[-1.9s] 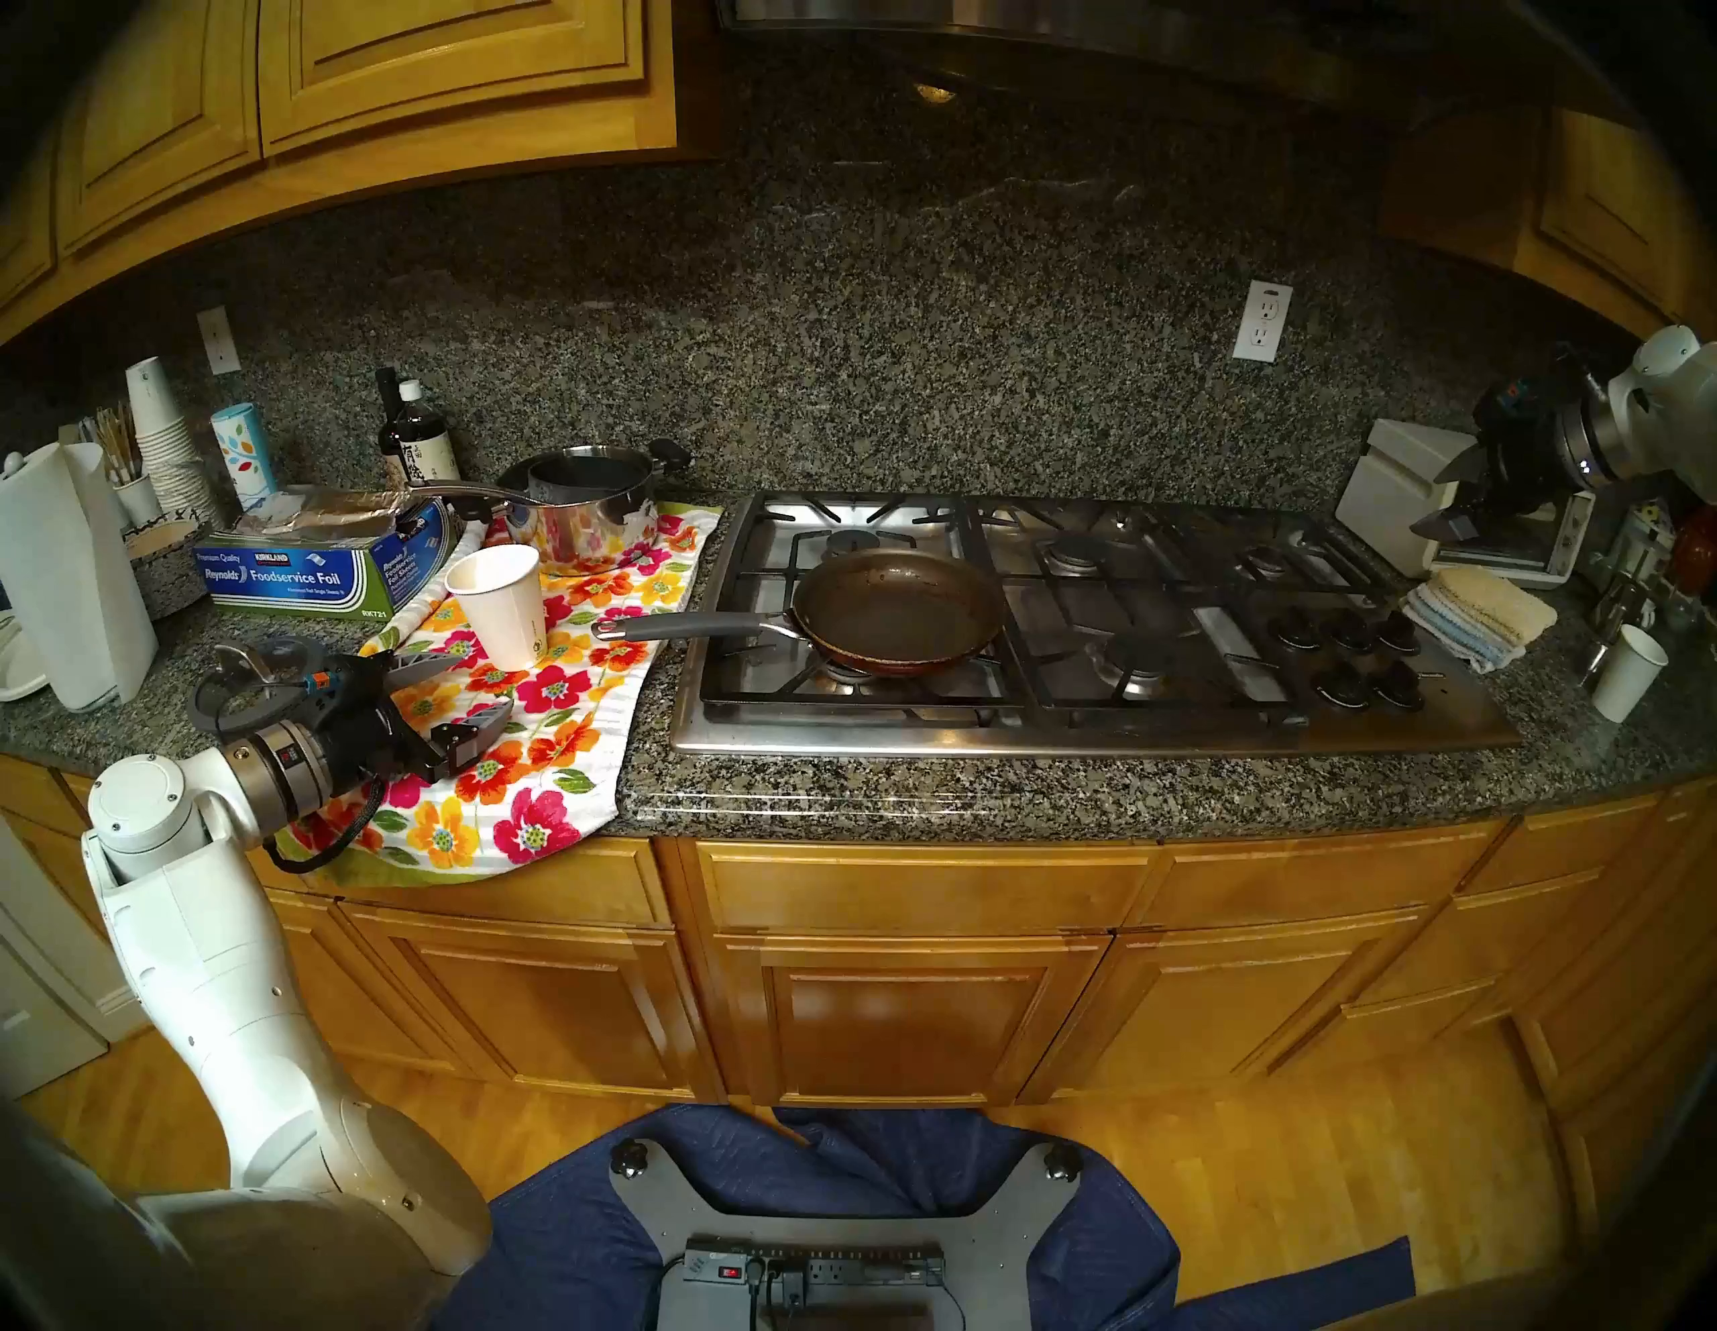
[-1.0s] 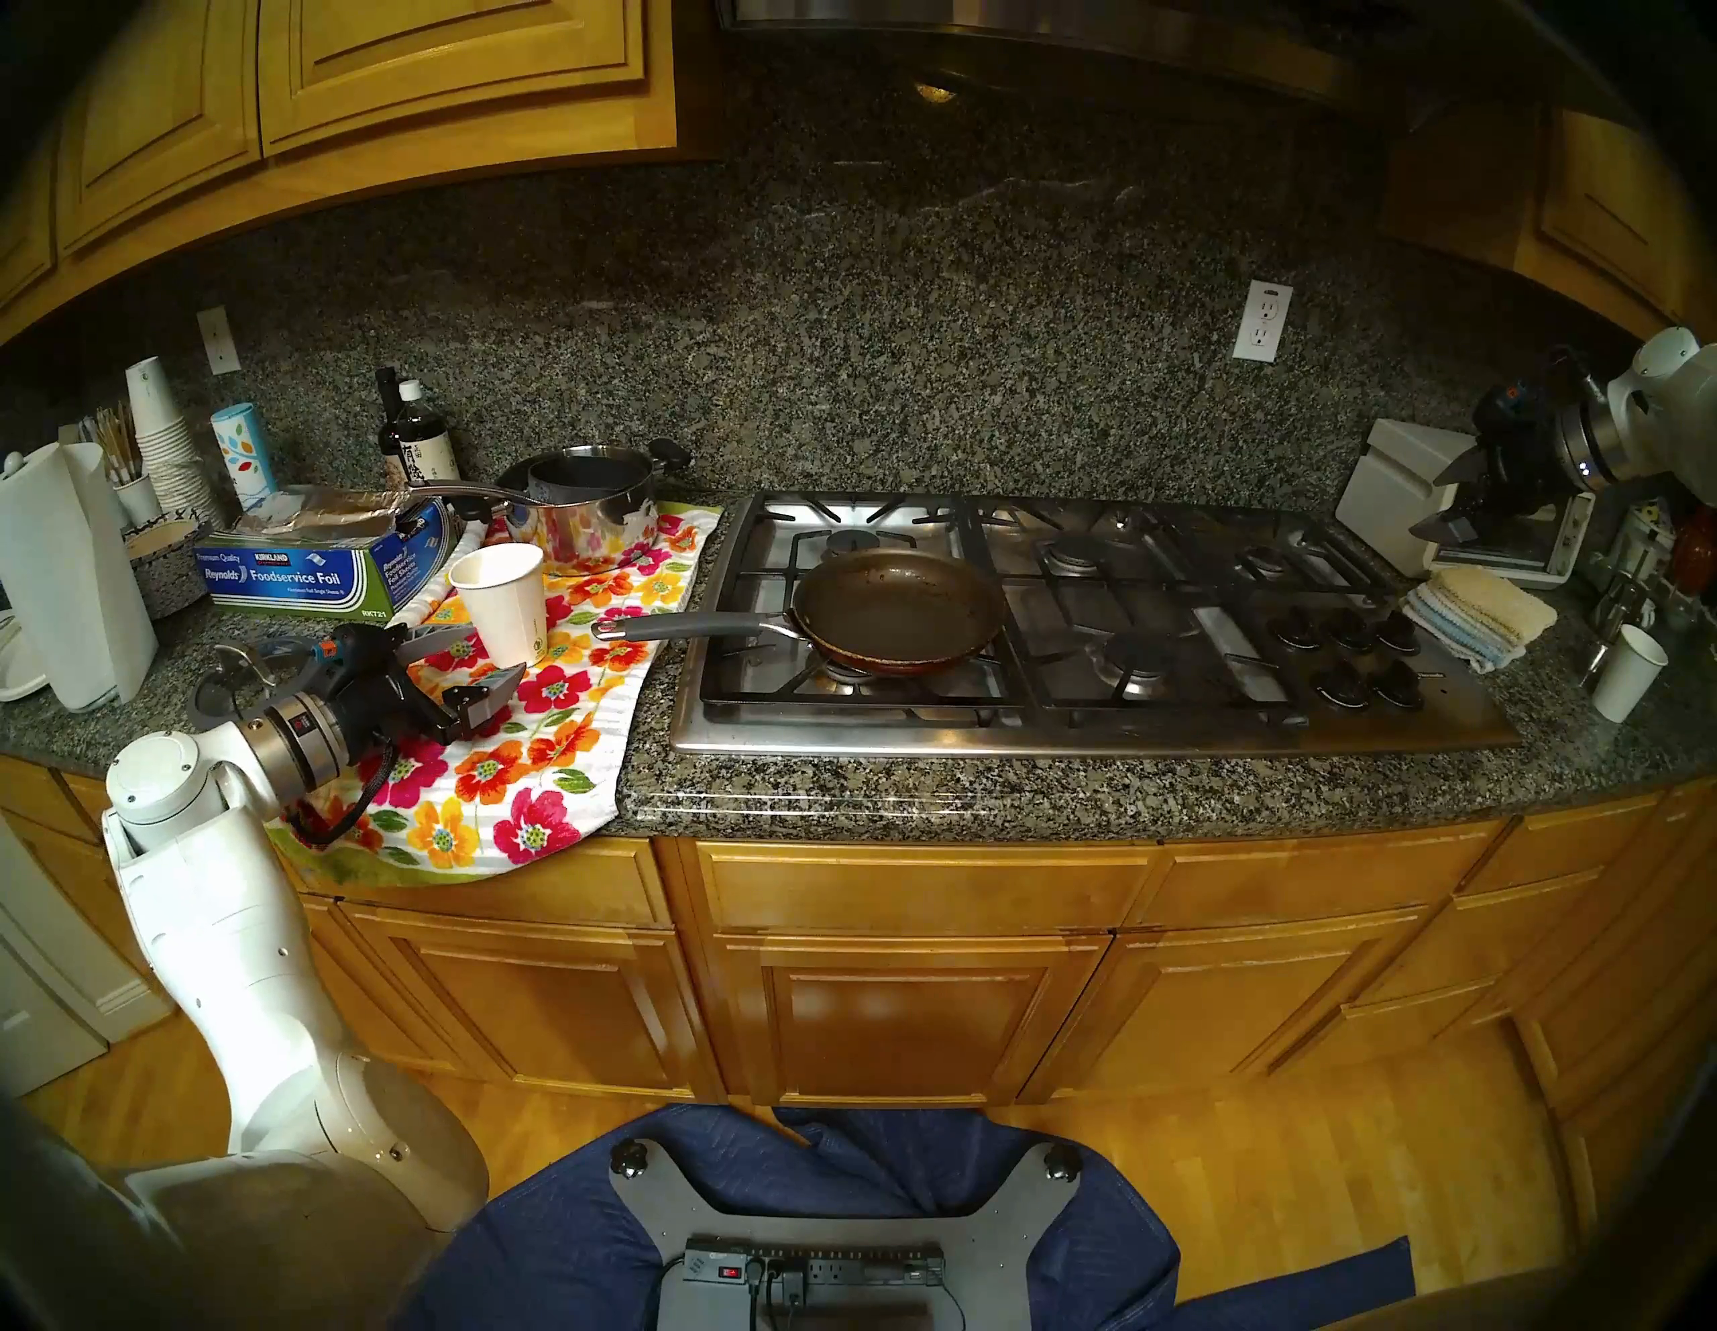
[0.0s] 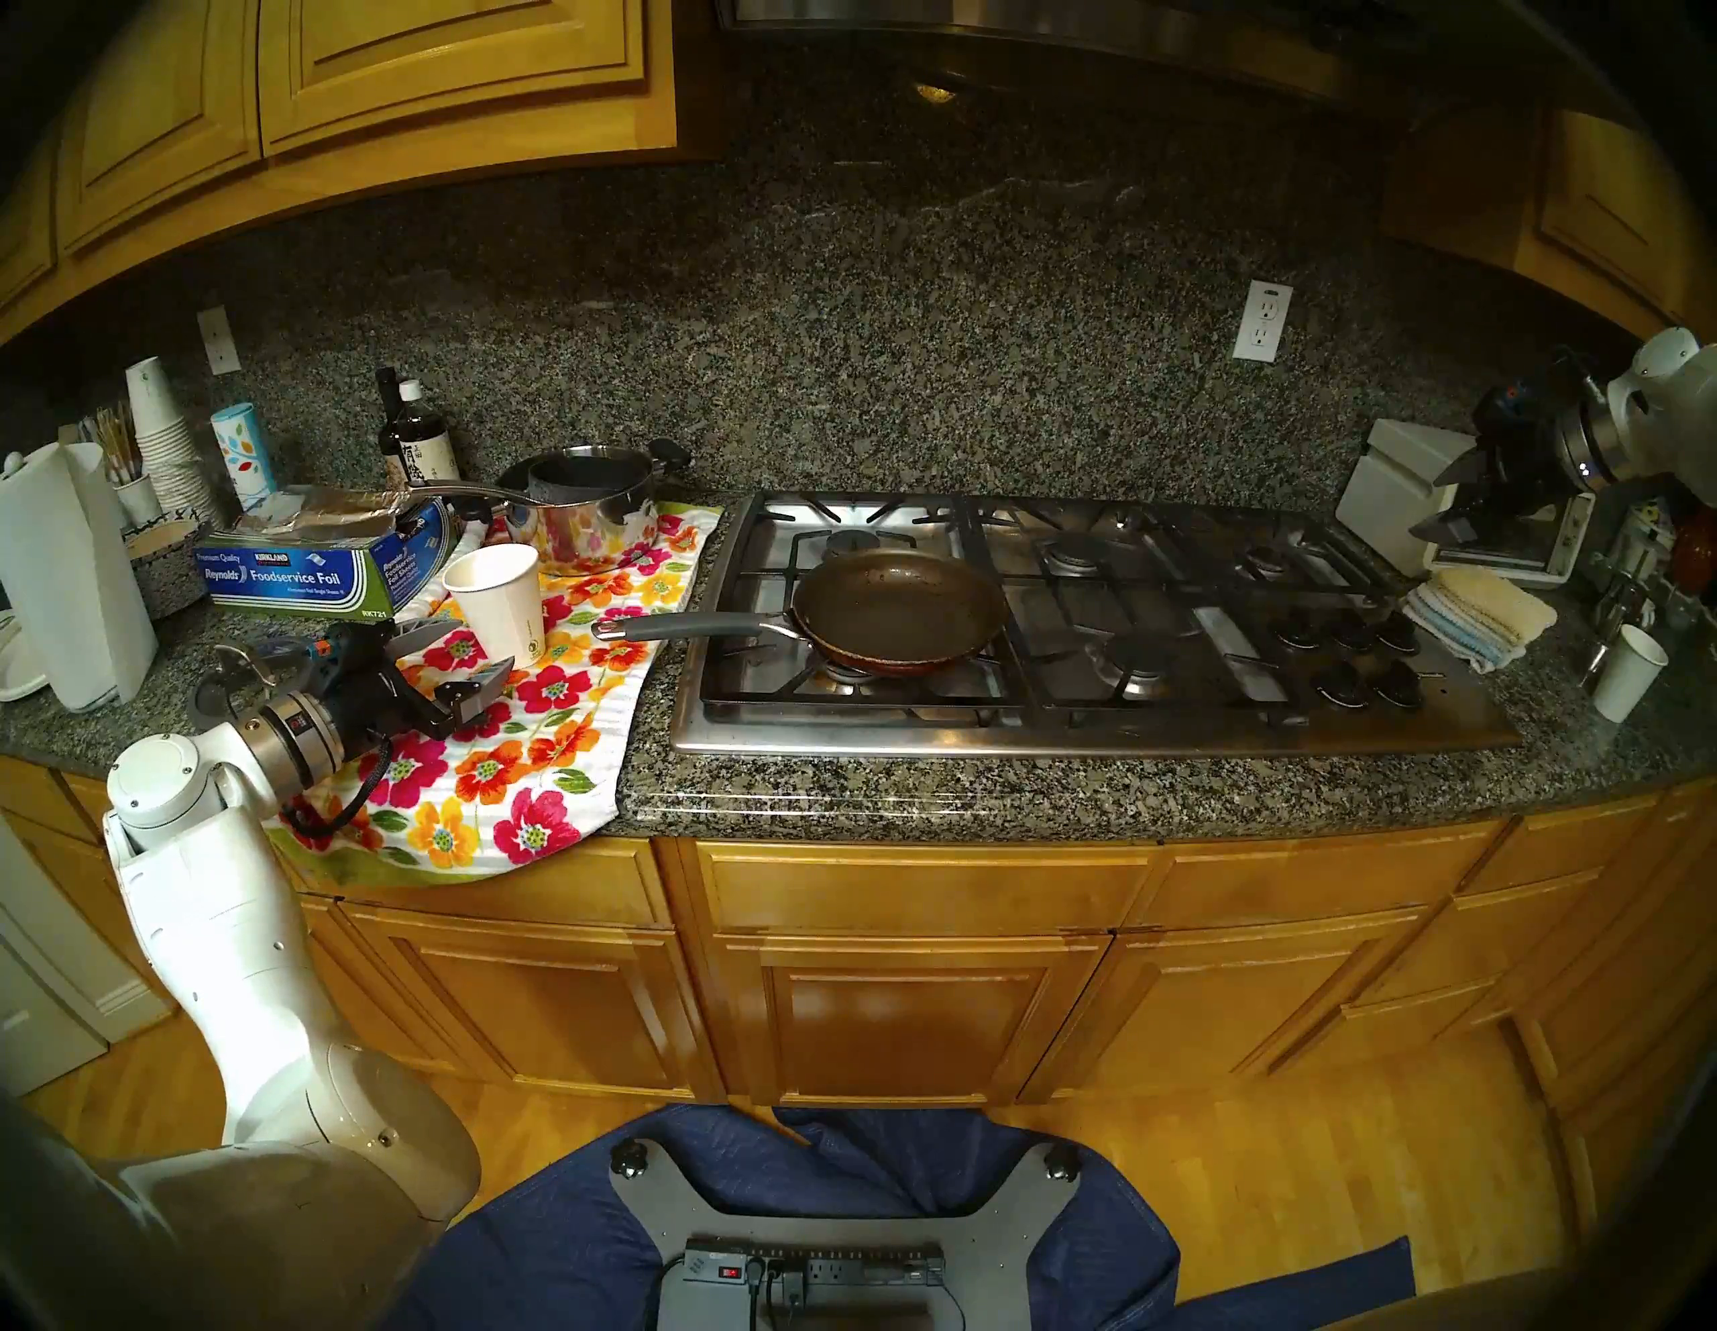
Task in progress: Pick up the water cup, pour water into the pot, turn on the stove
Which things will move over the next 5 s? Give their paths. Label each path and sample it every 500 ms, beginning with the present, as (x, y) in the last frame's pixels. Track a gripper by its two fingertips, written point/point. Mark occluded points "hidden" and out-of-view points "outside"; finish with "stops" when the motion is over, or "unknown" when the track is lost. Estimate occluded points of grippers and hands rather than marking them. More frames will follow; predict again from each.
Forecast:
white paper cup: (499, 604) (499, 604) (499, 604) (499, 604) (499, 604) (499, 604) (501, 601) (507, 593) (512, 585) (540, 561) (568, 536)
left gripper: (459, 620)/(515, 660) (459, 610)/(517, 647) (459, 603)/(519, 636) (462, 598)/(524, 630) (470, 592)/(532, 623) (478, 590)/(539, 619) (486, 588)/(543, 613) (494, 581)/(547, 603) (502, 574)/(550, 593) (529, 552)/(577, 572) (557, 530)/(605, 551)

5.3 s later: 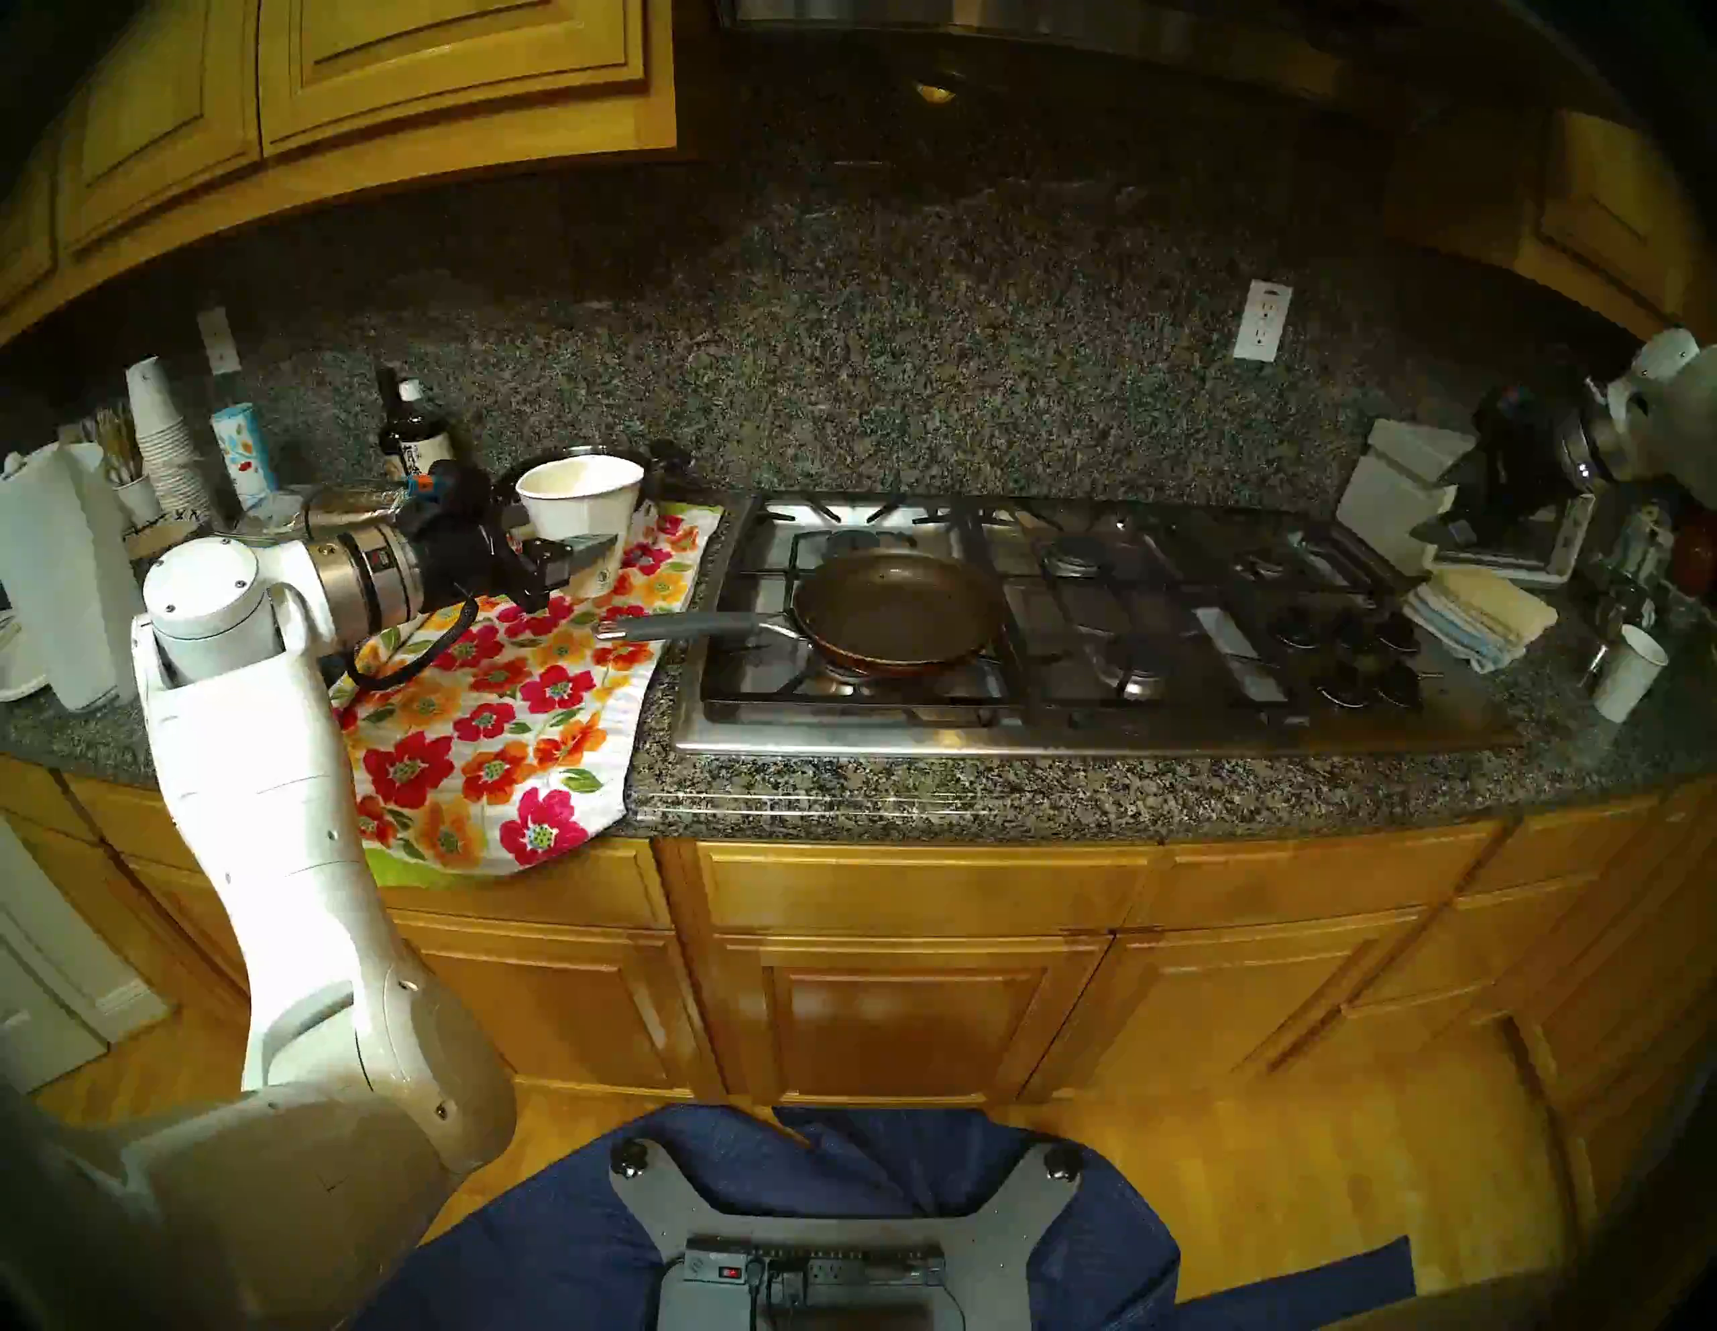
white paper cup: (582, 523) (638, 526) (700, 540) (742, 545) (759, 525) (765, 516) (768, 520) (769, 530) stops
left gripper: (571, 518)/(620, 539) (627, 521)/(673, 542) (689, 537)/(731, 561) (731, 546)/(769, 570) (748, 534)/(784, 558) (753, 529)/(786, 554) (755, 534)/(785, 560) (756, 543)/(784, 570) stops

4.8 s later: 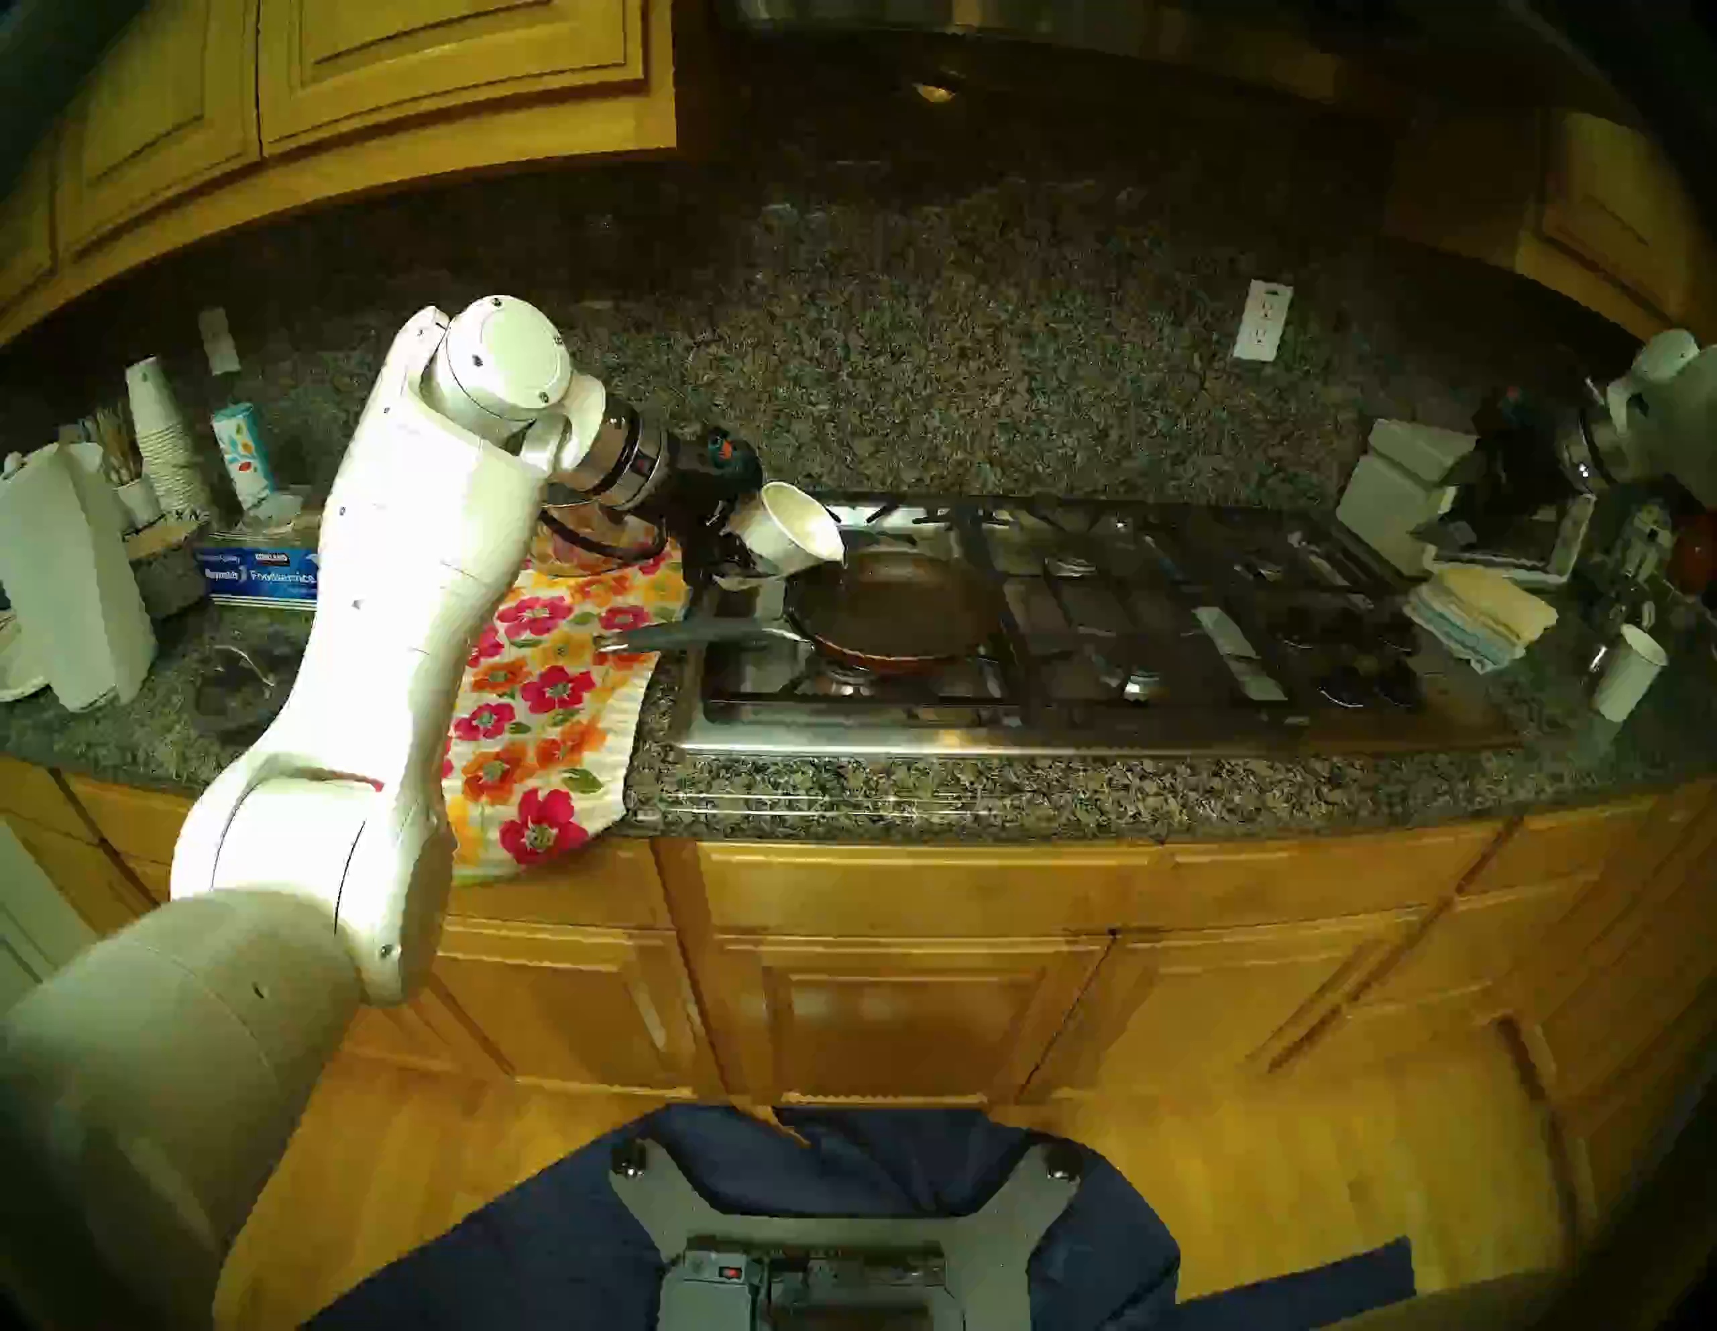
left gripper: (765, 550)/(786, 577) (763, 550)/(782, 578) (770, 548)/(788, 578) (781, 540)/(798, 570) (791, 538)/(802, 568) (789, 541)/(797, 570) (782, 544)/(787, 571) (788, 537)/(792, 564) stops

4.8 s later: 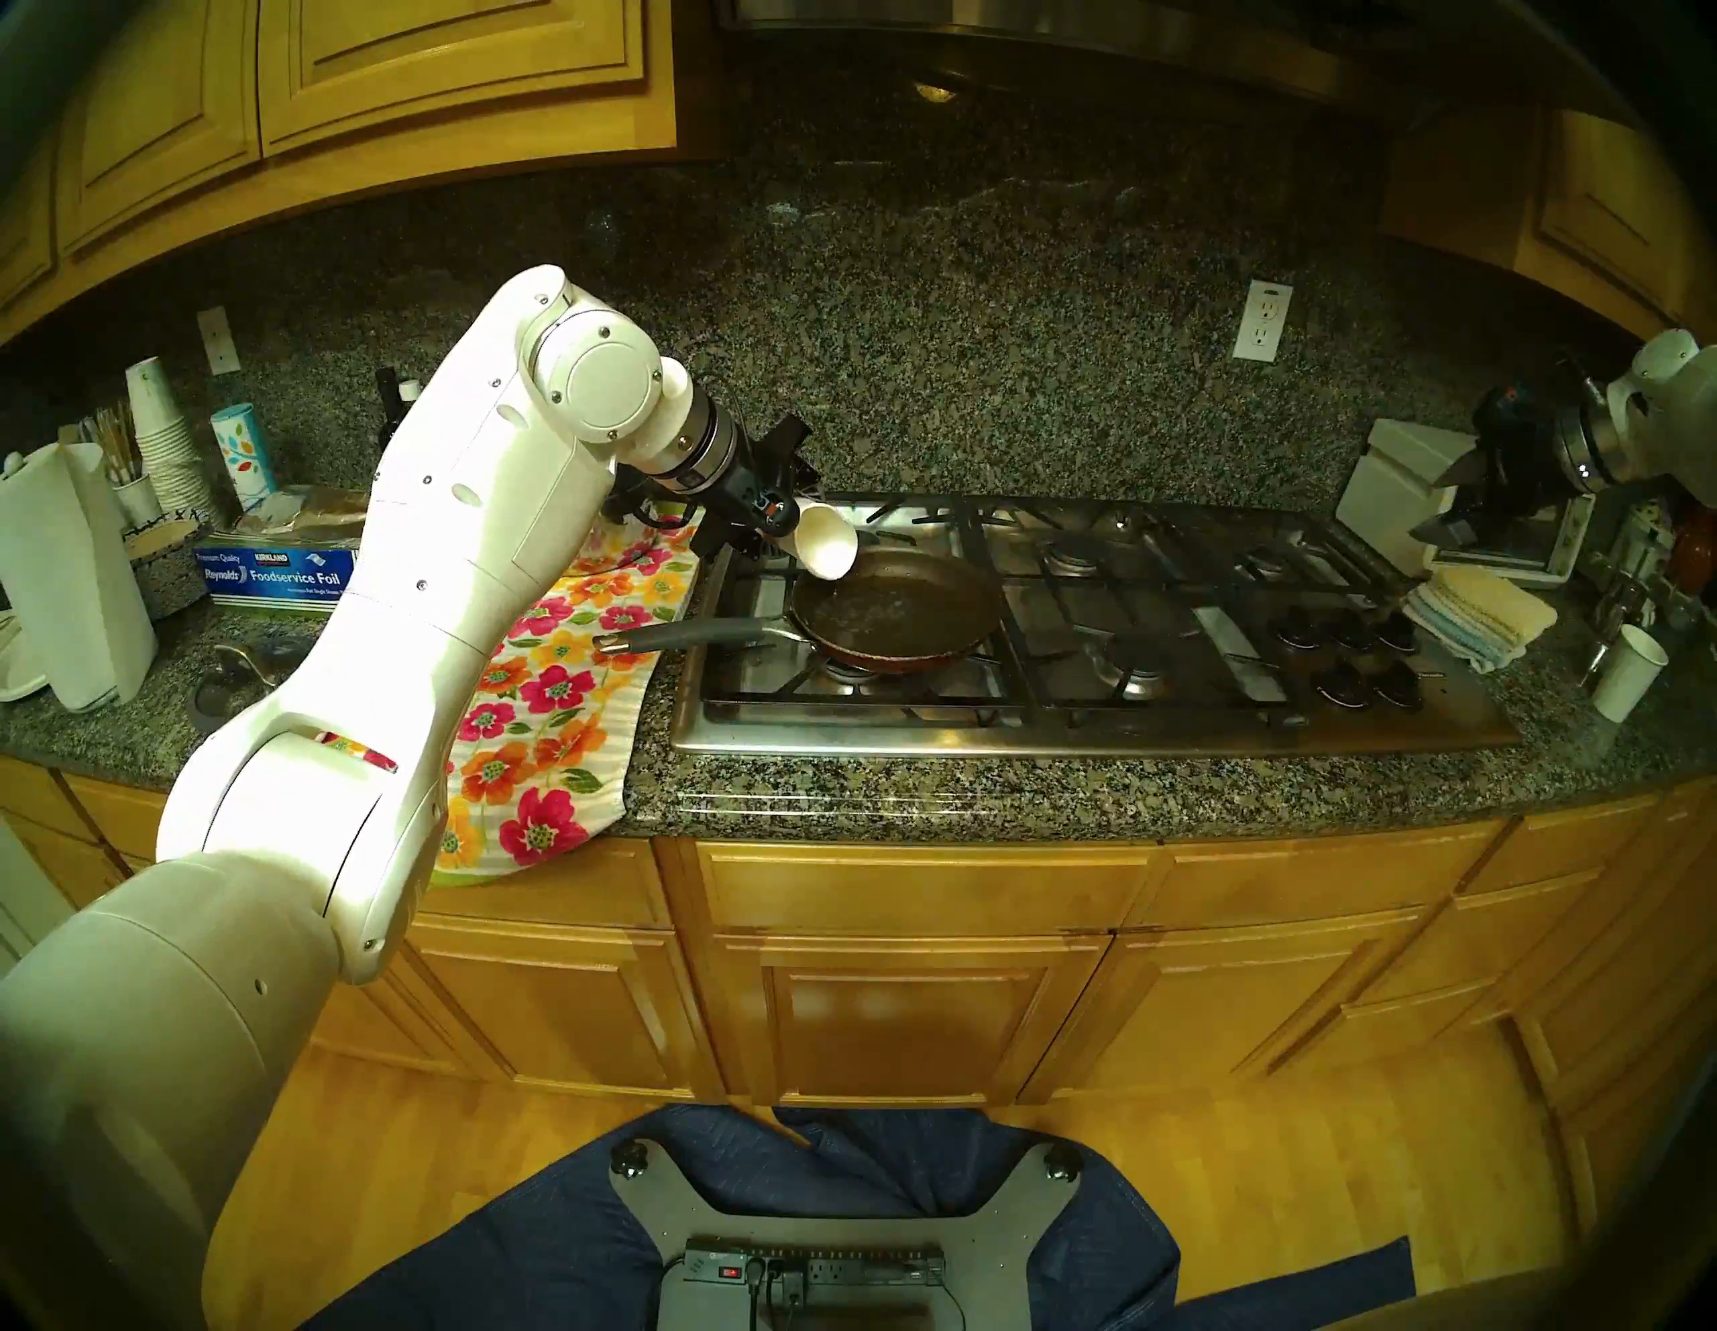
white paper cup: (810, 537) (799, 528) (790, 498) (763, 433) (697, 378) (593, 411) (504, 486) (491, 531) (488, 572) (485, 598) (484, 620)
left gripper: (805, 542)/(794, 569) (794, 533)/(783, 560) (783, 506)/(774, 535) (751, 445)/(751, 475) (684, 392)/(711, 419) (582, 411)/(622, 435) (494, 483)/(542, 502) (480, 526)/(528, 545) (477, 566)/(528, 585) (476, 596)/(527, 616) (474, 620)/(526, 643)

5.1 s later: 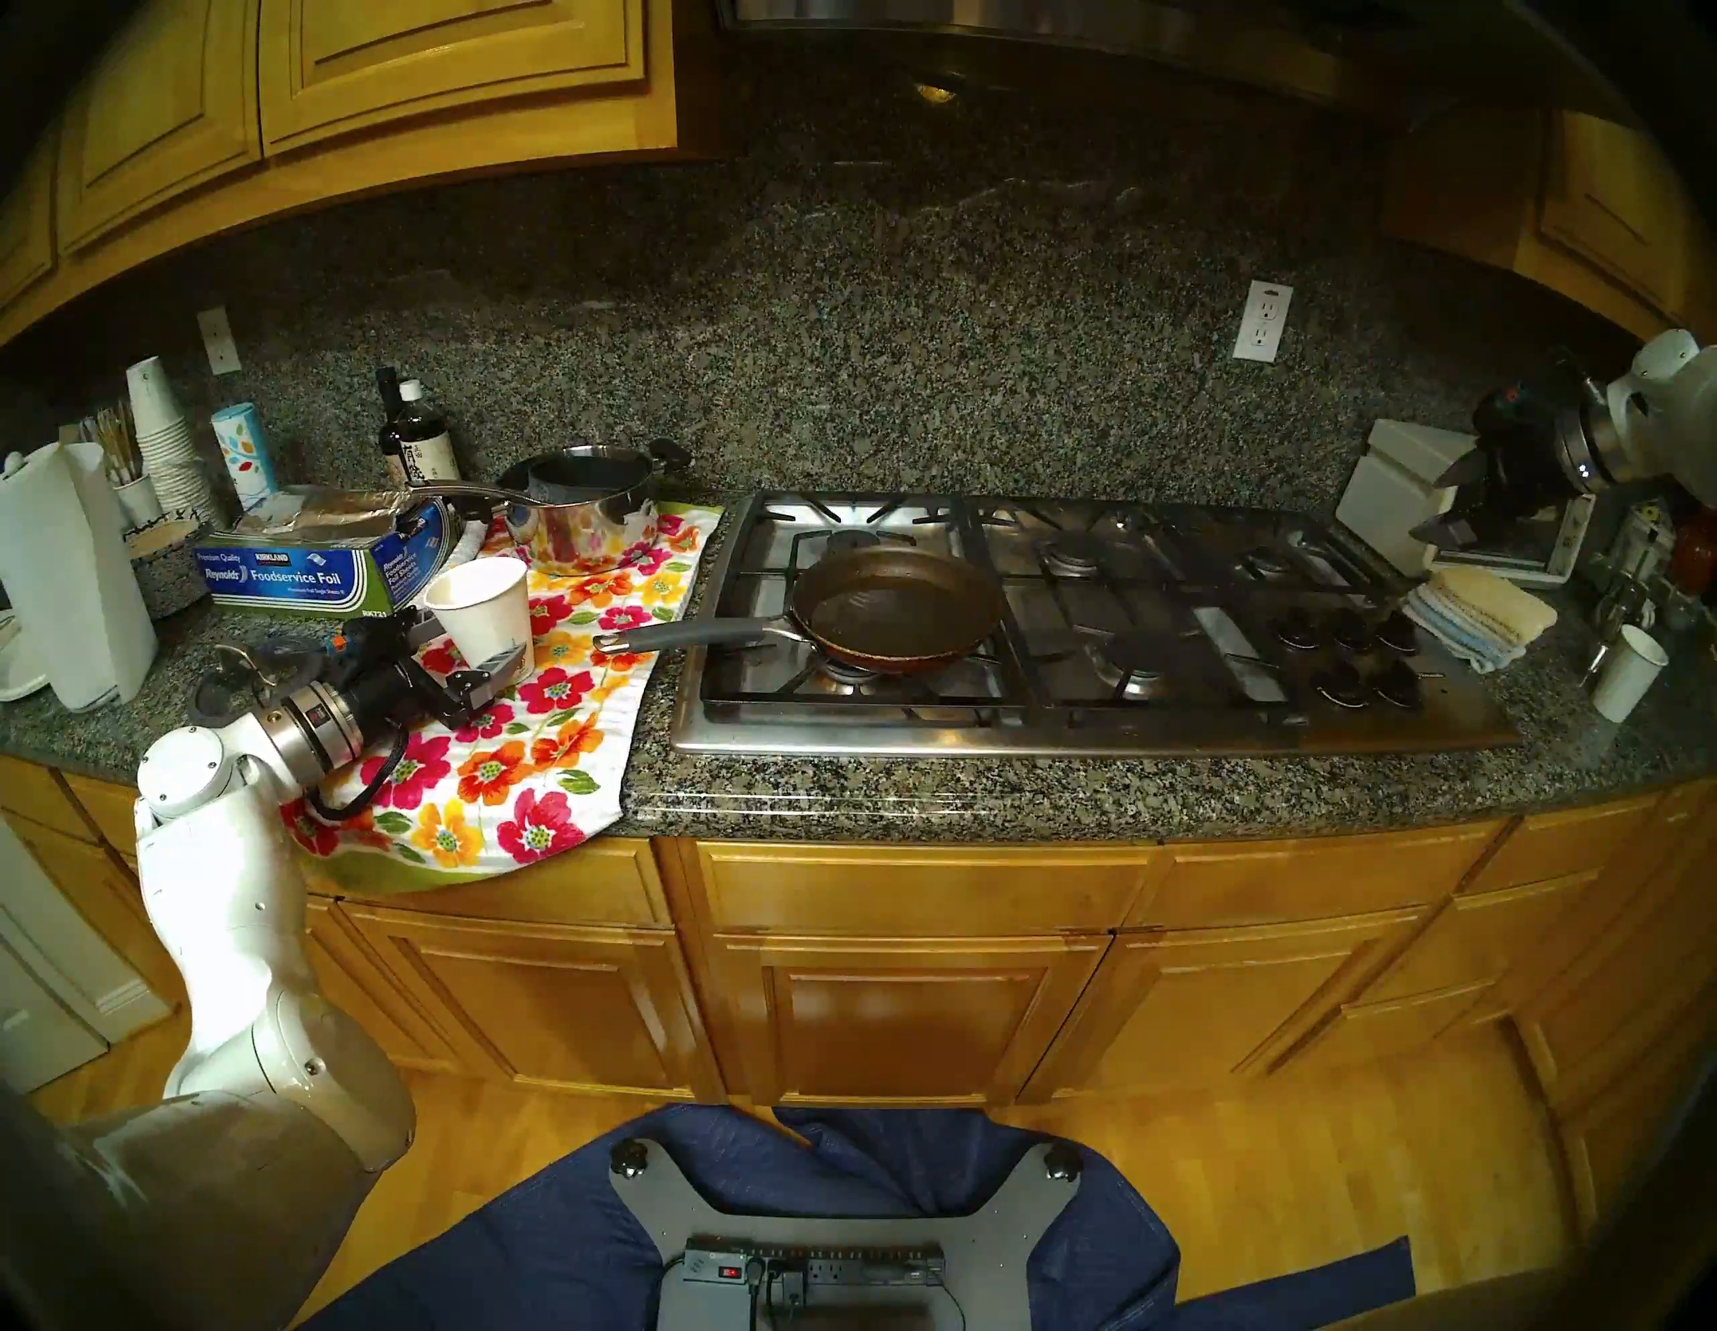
left gripper: (472, 620)/(526, 644) (467, 615)/(528, 647) (461, 612)/(528, 649) (451, 612)/(518, 655) (432, 612)/(496, 655) (416, 631)/(480, 673) (386, 620)/(451, 671) stops
right gripper: (1408, 529)/(1433, 483) (1408, 529)/(1433, 483) (1408, 529)/(1433, 483) (1408, 529)/(1433, 483) (1408, 529)/(1433, 483) (1408, 529)/(1433, 483) (1408, 529)/(1433, 483) (1408, 529)/(1433, 483) (1408, 531)/(1433, 486) (1396, 538)/(1422, 496) (1382, 542)/(1405, 511)

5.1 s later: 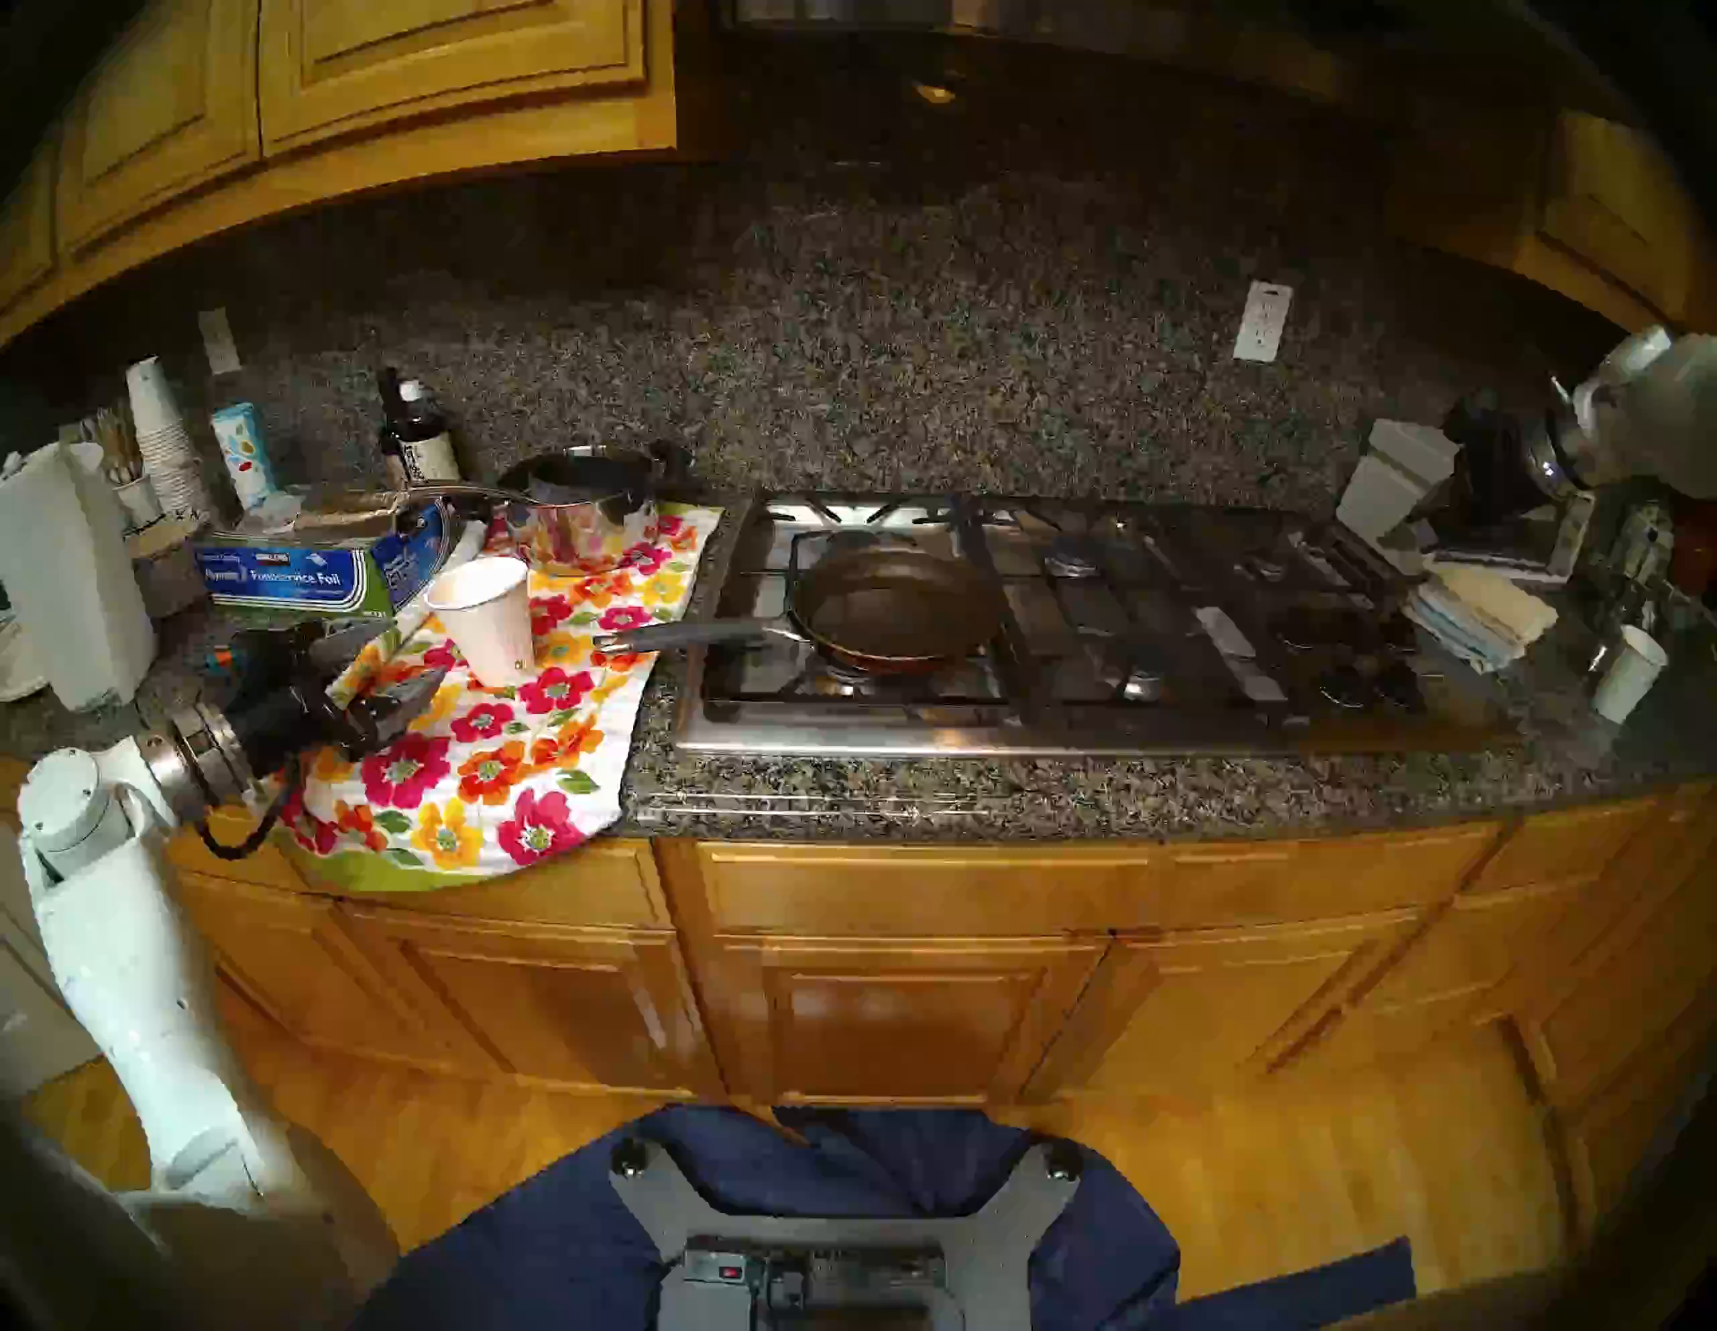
right gripper: (1379, 542)/(1400, 515) (1370, 551)/(1382, 538) (1365, 547)/(1375, 538) (1361, 541)/(1369, 532) (1342, 552)/(1350, 544) (1333, 563)/(1341, 555) (1341, 582)/(1349, 574) (1346, 597)/(1354, 589) (1343, 604)/(1351, 595) (1339, 616)/(1347, 608) (1331, 639)/(1339, 631)

